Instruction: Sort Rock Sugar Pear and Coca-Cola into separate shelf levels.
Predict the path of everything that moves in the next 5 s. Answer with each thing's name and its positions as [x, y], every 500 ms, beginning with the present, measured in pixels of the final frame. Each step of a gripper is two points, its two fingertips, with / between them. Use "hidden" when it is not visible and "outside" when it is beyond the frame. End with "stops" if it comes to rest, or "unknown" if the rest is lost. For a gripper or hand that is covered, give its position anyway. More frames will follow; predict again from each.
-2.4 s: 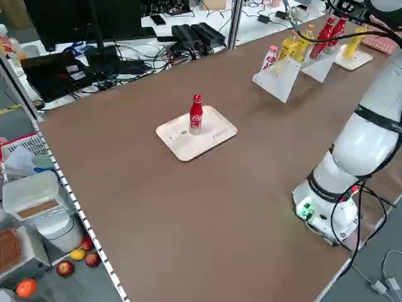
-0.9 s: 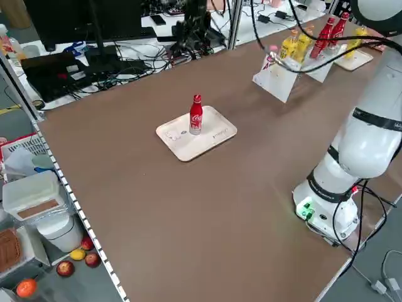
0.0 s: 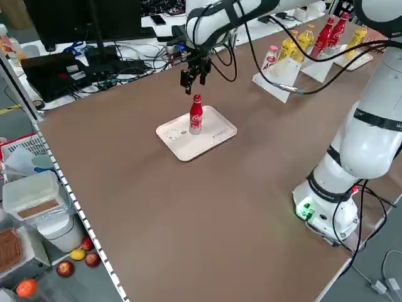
red Coca-Cola bottle: [196, 116] [196, 116] [196, 116] [196, 116] [200, 108] [210, 88] [220, 68] [248, 47] [279, 26] [295, 25] [307, 28]
yellow pear drink bottle: [355, 42] [355, 42] [355, 42] [355, 42] [355, 42] [355, 42] [355, 42] [355, 38] [355, 33] [352, 29] [347, 25]
black robot gripper: [188, 94]/[203, 84] [190, 99]/[203, 90] [191, 101]/[202, 93] [193, 102]/[201, 96] [199, 93]/[204, 88] [210, 70]/[216, 66] [221, 47]/[227, 43] [250, 27]/[255, 24] [282, 7]/[287, 4] [299, 5]/[305, 3] [313, 8]/[318, 5]

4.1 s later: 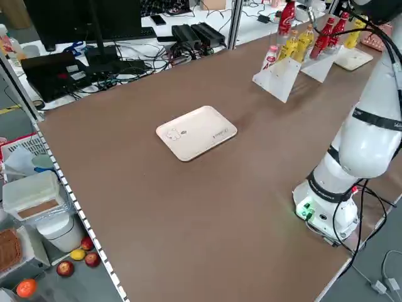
red Coca-Cola bottle: [286, 22] [298, 25] [310, 28] [312, 37] [309, 40] [307, 43] stops
yellow pear drink bottle: [356, 32] [351, 28] [346, 25] [329, 27] [324, 29] [321, 31] [319, 32] [318, 33] [317, 34] [316, 35] [315, 37]
black robot gripper: [288, 3]/[294, 1] [302, 6]/[307, 3] [315, 9]/[321, 6] [317, 18]/[322, 15] [314, 21]/[320, 18] [311, 24]/[318, 20] [303, 21]/[312, 17] [291, 16]/[301, 11] [279, 11]/[291, 5] [254, 11]/[267, 5] [229, 12]/[244, 5]

